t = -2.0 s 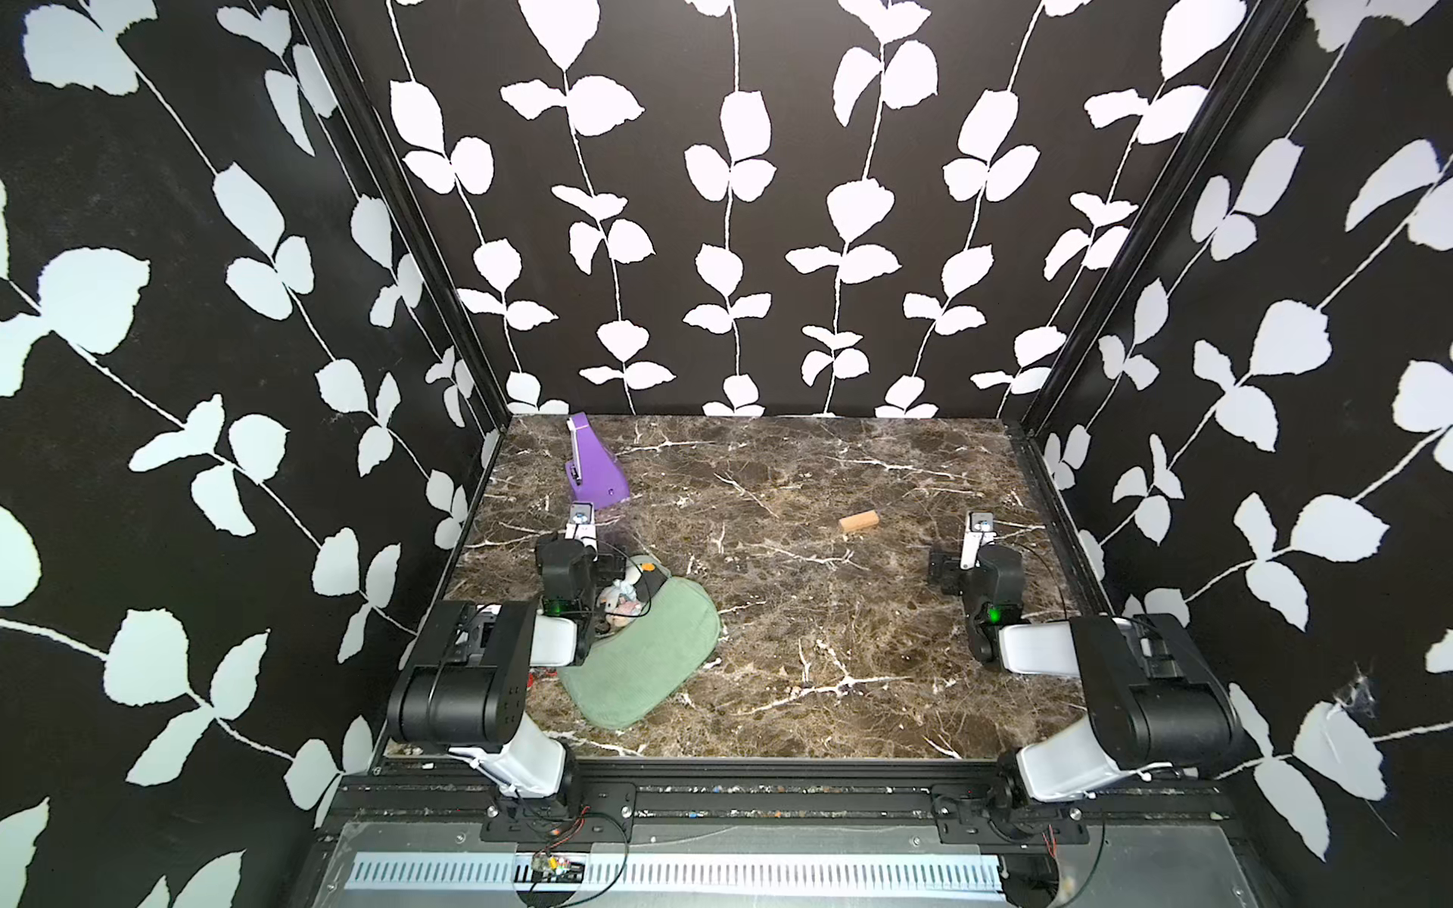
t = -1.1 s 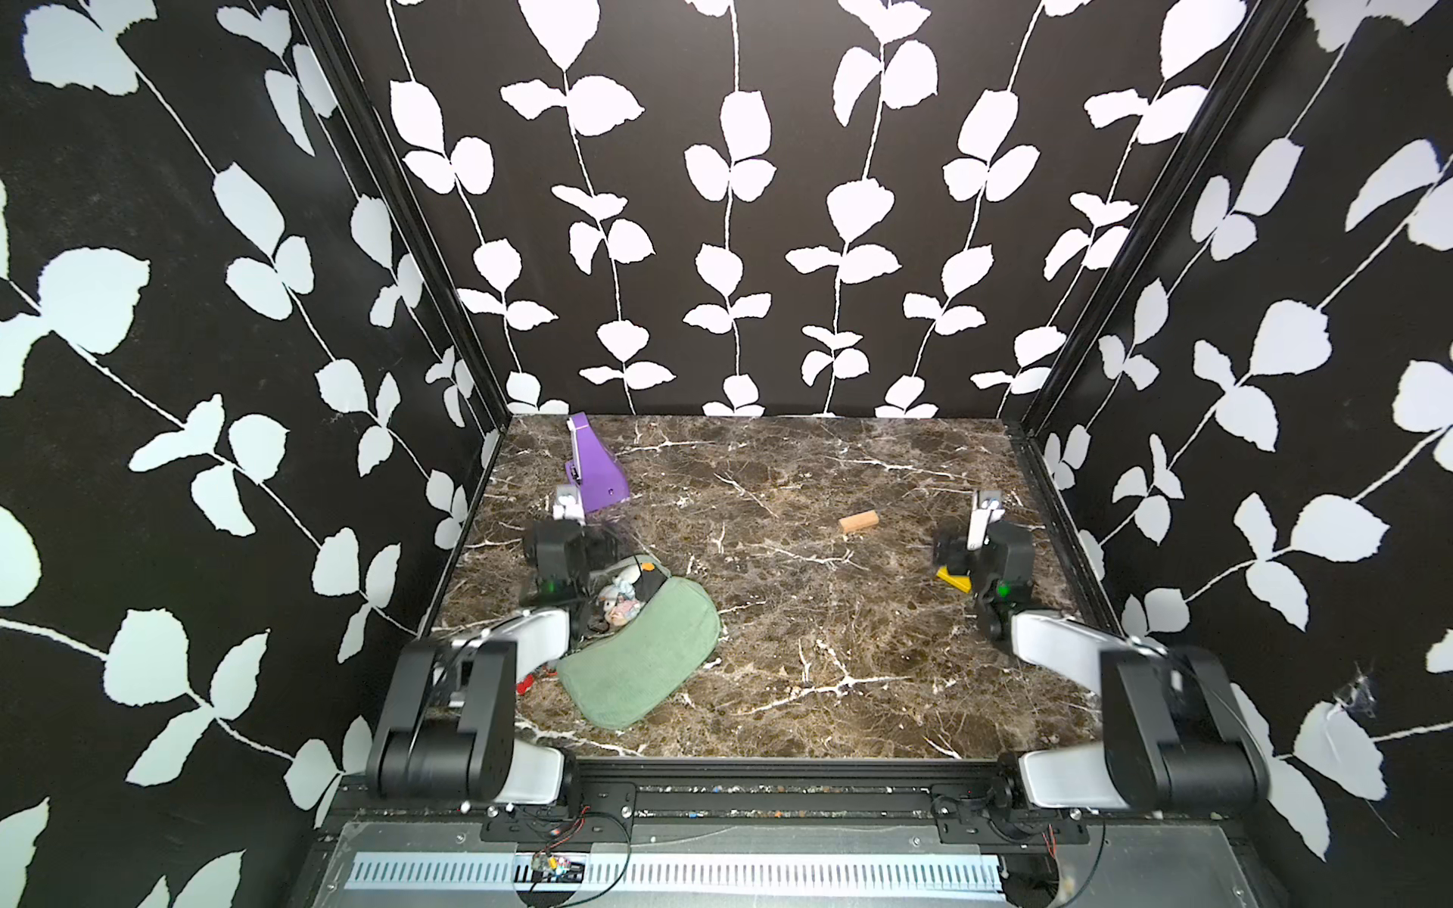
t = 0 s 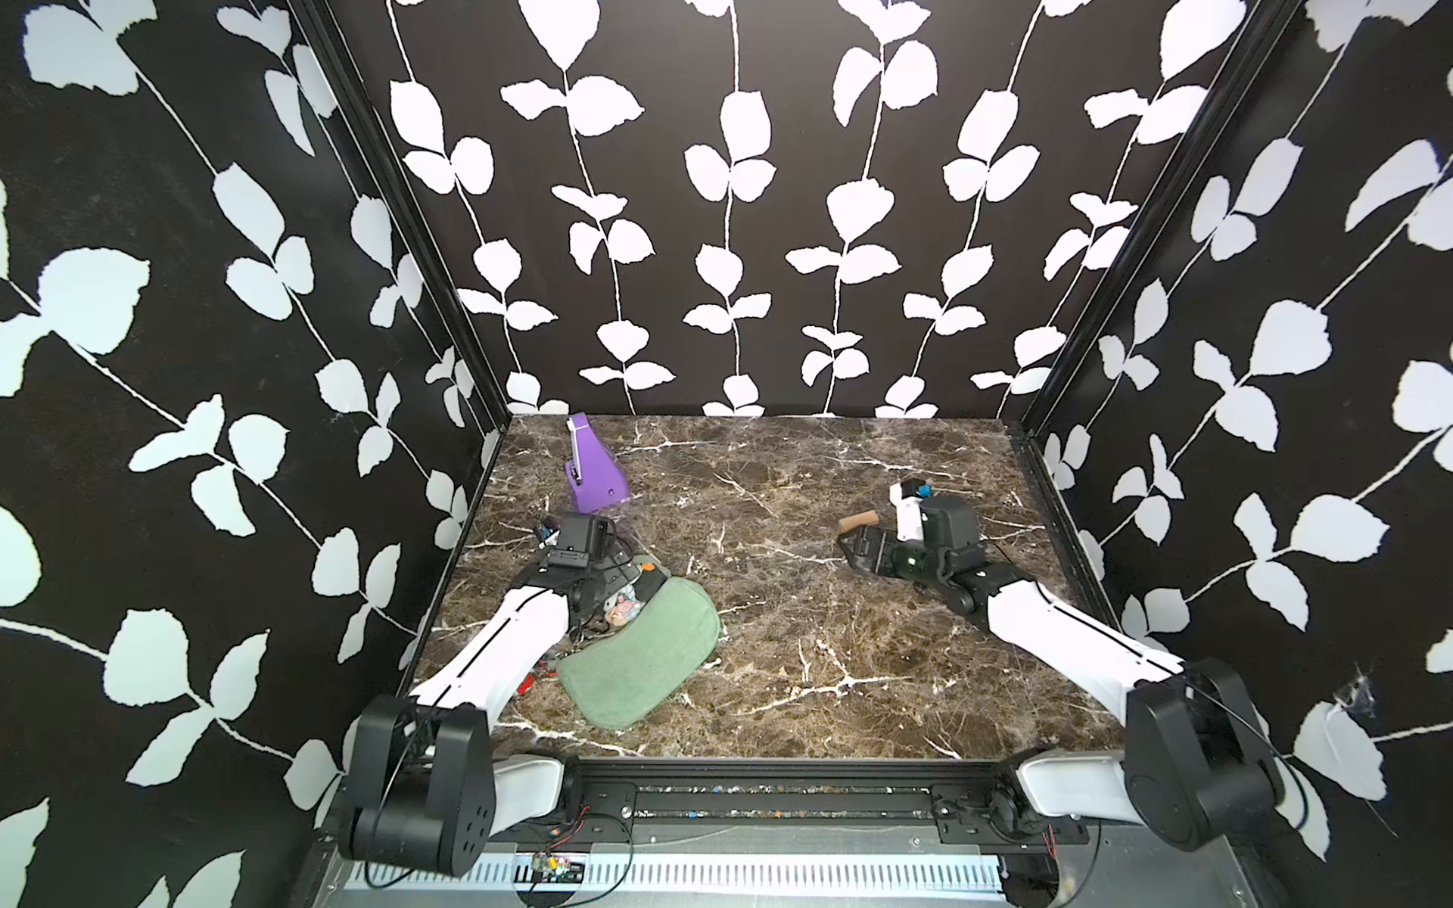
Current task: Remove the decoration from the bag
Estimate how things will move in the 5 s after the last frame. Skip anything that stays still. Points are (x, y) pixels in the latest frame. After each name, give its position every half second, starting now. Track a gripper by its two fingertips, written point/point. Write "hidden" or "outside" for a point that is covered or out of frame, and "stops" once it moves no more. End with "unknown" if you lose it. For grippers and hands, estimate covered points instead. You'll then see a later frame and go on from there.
green shoulder bag: (640, 651) (640, 651) (641, 648) (647, 622) (670, 554) (742, 548) (736, 566) (717, 554) (744, 567) stops
grey penguin plush charm: (629, 592) (629, 592) (628, 591) (638, 576) (695, 527) (779, 519) (801, 558) (789, 564) (819, 552) (815, 555) (808, 562)
red and white kitty charm: (520, 674) (520, 674) (523, 671) (559, 636) (685, 513) (787, 510) (810, 548) (796, 550) (811, 545) (816, 548) (820, 555)
left gripper: (570, 554)/(611, 547) (579, 565)/(618, 558) (603, 548)/(614, 546) (638, 488)/(644, 488) (681, 441)/(684, 445) (761, 422)/(760, 427) (786, 441)/(784, 445) (791, 439)/(789, 444) (795, 427)/(793, 432) stops
right gripper: (838, 545)/(860, 524) (813, 540)/(835, 524) (811, 539)/(832, 523) (815, 532)/(836, 518) (815, 522)/(837, 508) (817, 529)/(840, 515) (827, 521)/(835, 504) (812, 528)/(816, 499) (814, 529)/(816, 506) (795, 519)/(799, 506) (791, 514)/(795, 505)

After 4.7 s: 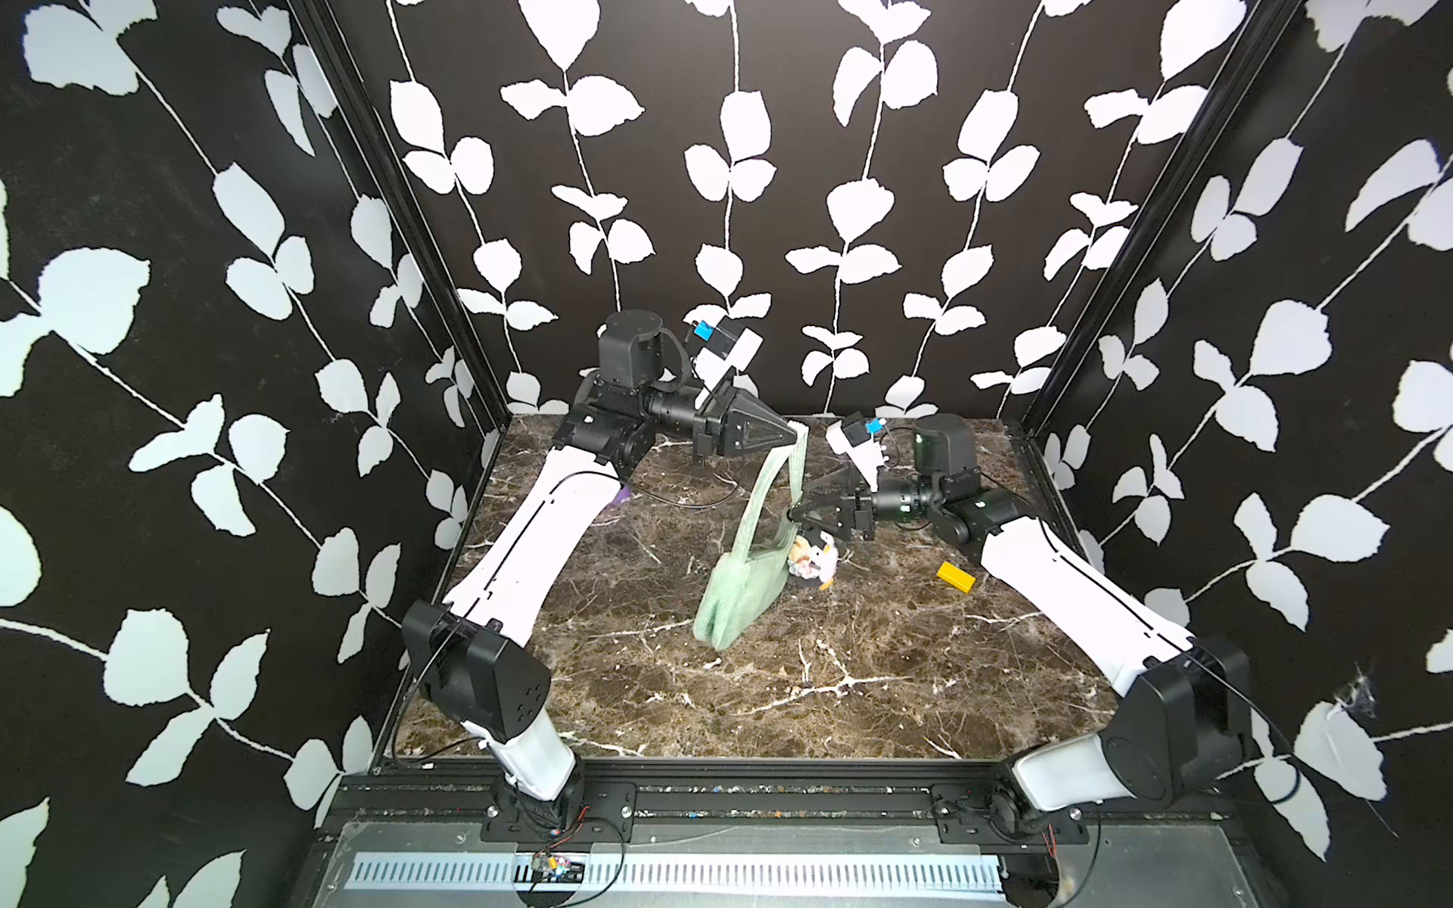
green shoulder bag: (742, 581) (737, 559) (732, 537) (726, 515) (764, 532) (801, 548) (826, 565) (805, 580) (810, 567) stops
grey penguin plush charm: (813, 556) (805, 565) (798, 574) (790, 583) (790, 570) (790, 557) (786, 548) (775, 554) stops
red and white kitty charm: (817, 549) (823, 558) (828, 567) (833, 577) (834, 577) (835, 577) (828, 579) (806, 584) (832, 570) stops
left gripper: (799, 431)/(797, 436) (800, 419)/(798, 424) (801, 407)/(798, 413) (801, 395)/(799, 402) (803, 422)/(802, 439) (805, 448)/(806, 476) (806, 475)/(808, 511) (805, 499)/(807, 533) (810, 508)/(812, 539) (808, 504)/(810, 531) (809, 507)/(809, 519)
right gripper: (788, 515)/(792, 506) (793, 513)/(796, 505) (798, 511)/(800, 503) (804, 508)/(804, 502) (809, 504)/(809, 497) (813, 499)/(813, 492) (816, 494)/(816, 487) (808, 488)/(808, 481) stops

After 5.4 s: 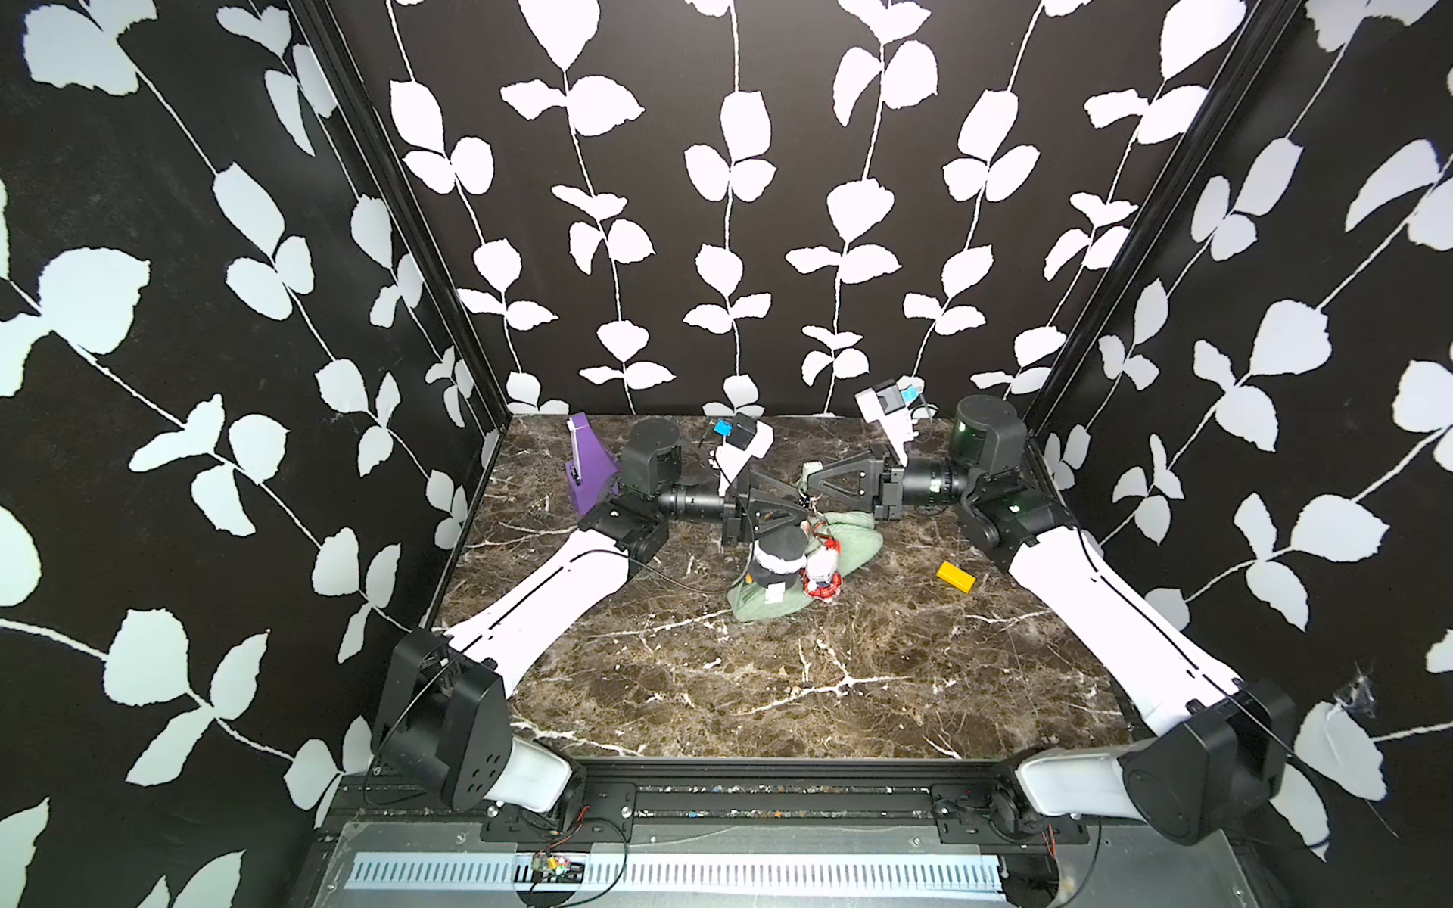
grey penguin plush charm: (779, 556) (777, 558) (776, 557) (777, 552) (778, 545) (781, 540) (782, 536) (781, 533) (779, 524) (774, 506) (692, 486)
left gripper: (810, 508)/(810, 515) (809, 508)/(809, 515) (810, 508)/(810, 515) (811, 506)/(811, 513) (812, 501)/(812, 508) (813, 494)/(813, 501) (810, 489)/(810, 495) (806, 486)/(806, 493) (799, 470)/(799, 477) (785, 456)/(785, 463) (708, 456)/(711, 461)
right gripper: (804, 481)/(804, 474) (804, 483)/(804, 476) (804, 484)/(804, 477) (805, 484)/(805, 477) (807, 485)/(807, 479) (811, 483)/(811, 476) (811, 481)/(811, 474) (808, 481)/(808, 474) (808, 488)/(808, 481) (835, 474)/(835, 468) (835, 484)/(835, 477)

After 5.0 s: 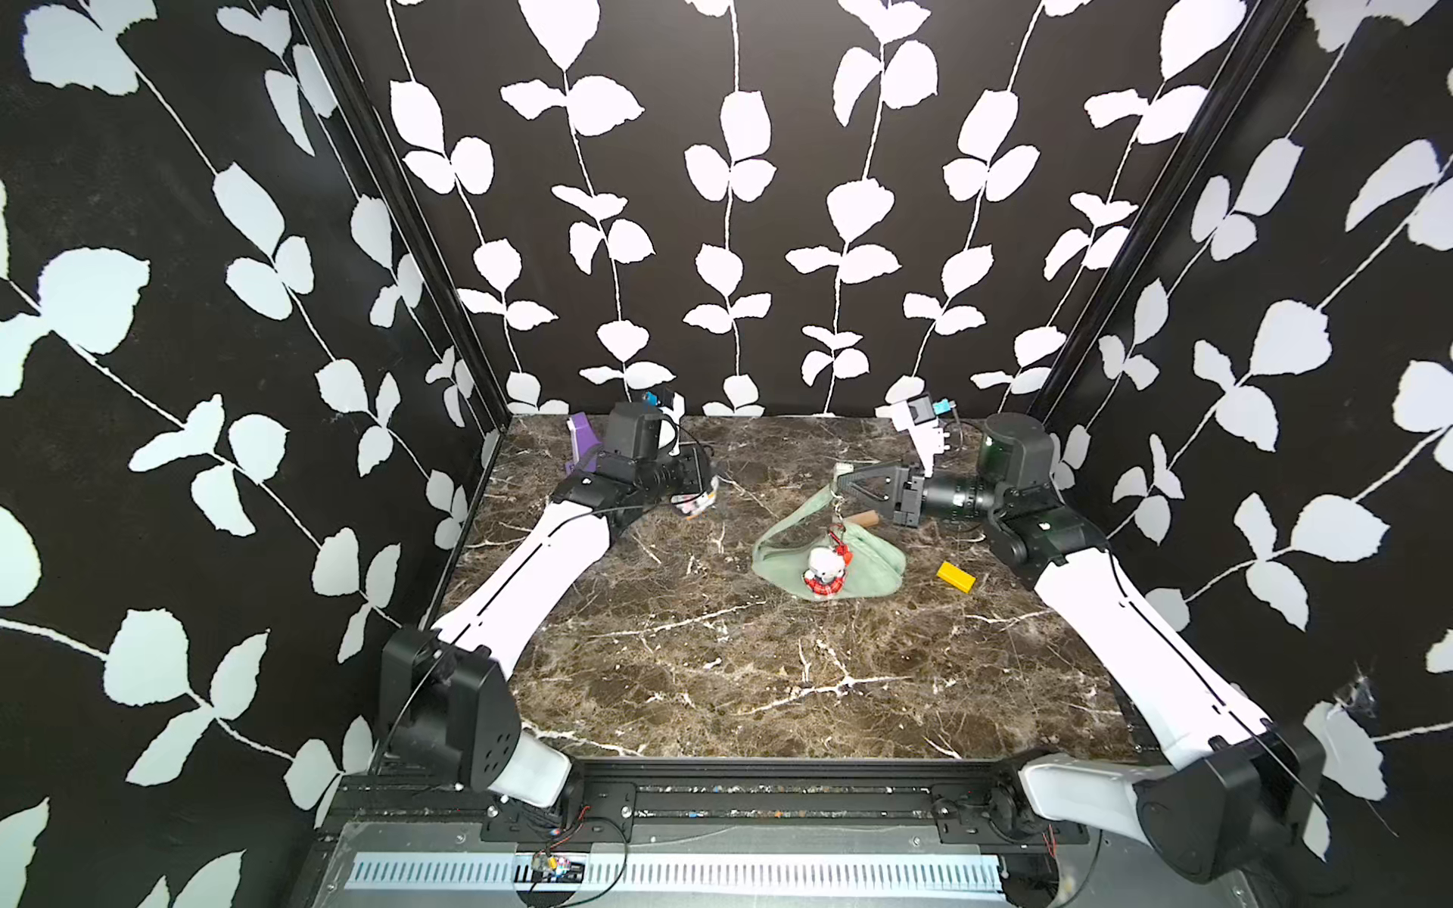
green shoulder bag: (829, 558) (820, 570) (820, 572) (820, 572) (818, 572) (816, 572) (815, 573) (817, 577) (817, 583) stops
grey penguin plush charm: (692, 486) (697, 529) (683, 540) stops
left gripper: (708, 456)/(711, 461) (690, 484)/(692, 488) (679, 499)/(683, 504) (665, 497)/(692, 506) (722, 500)/(740, 514) (779, 502)/(787, 522) (826, 507)/(826, 529) (836, 521)/(836, 532) stops

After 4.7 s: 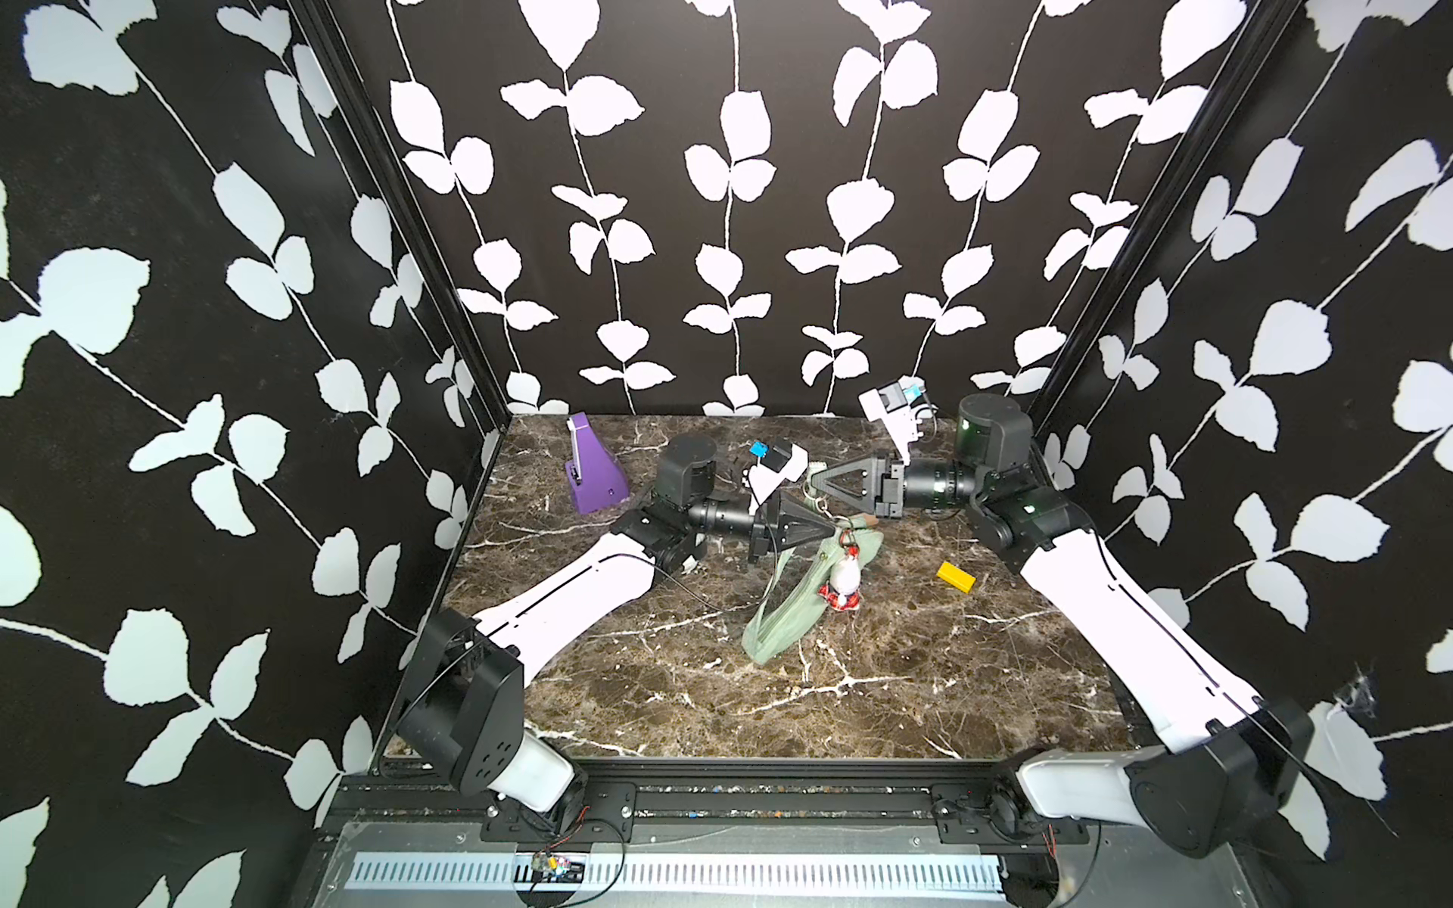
right gripper: (808, 481)/(808, 474) (832, 490)/(834, 479) (850, 498)/(853, 480) (858, 502)/(863, 479) (864, 505)/(868, 484) (858, 511)/(860, 493) (849, 513)/(849, 506) (845, 463)/(845, 456) (840, 474)/(841, 463) (836, 484)/(837, 470) (831, 495)/(833, 477)

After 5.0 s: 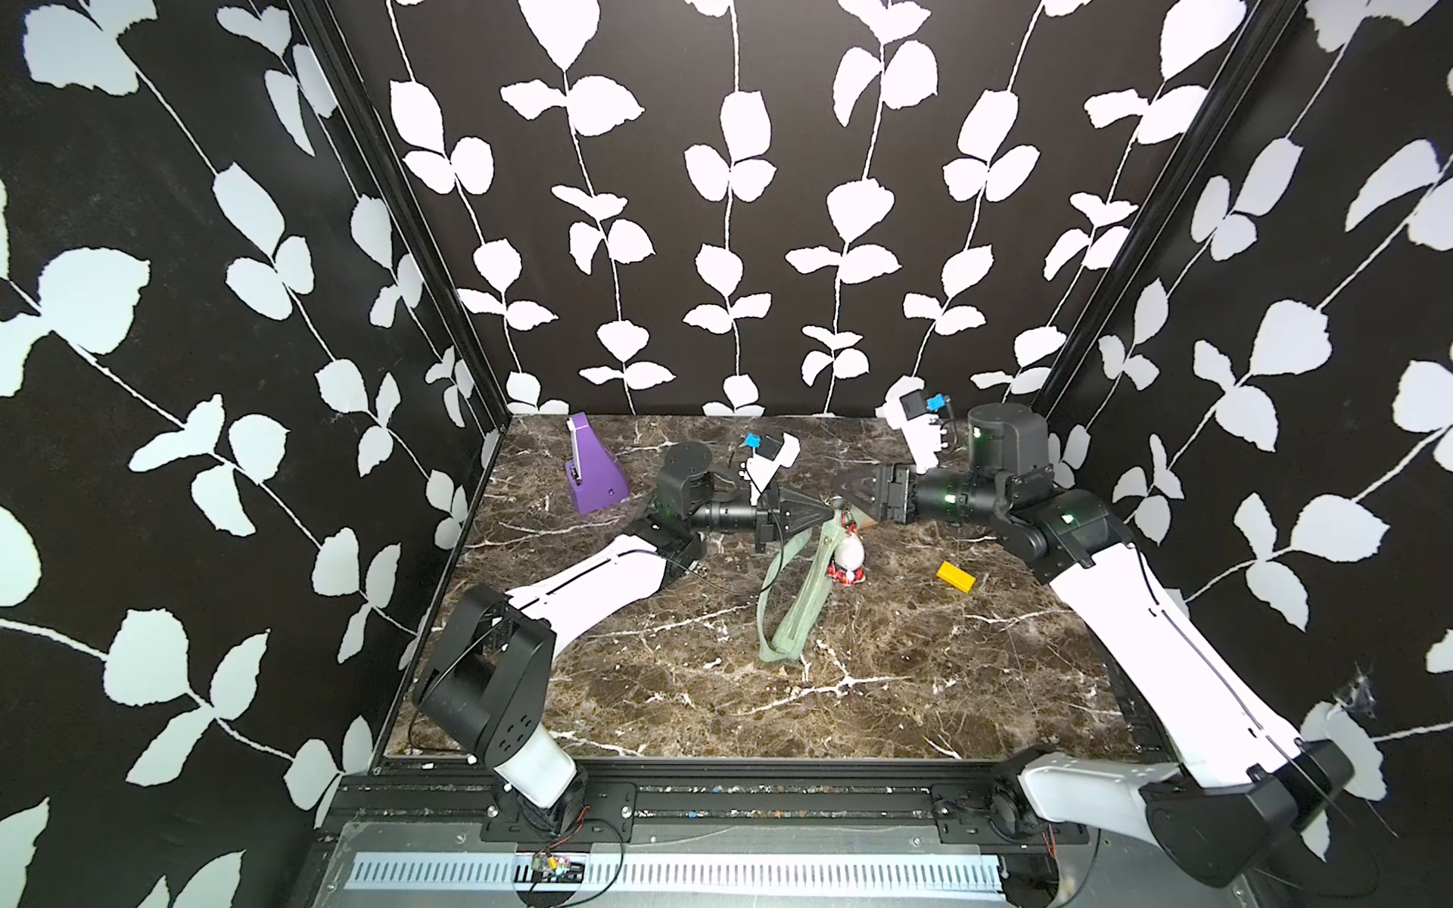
right gripper: (831, 495)/(833, 477) (838, 506)/(840, 494) (842, 512)/(845, 503) (842, 508)/(843, 500) (841, 506)/(841, 499) (842, 508)/(842, 501) (845, 512)/(846, 505) (848, 521)/(851, 509) (849, 540)/(859, 521) stops

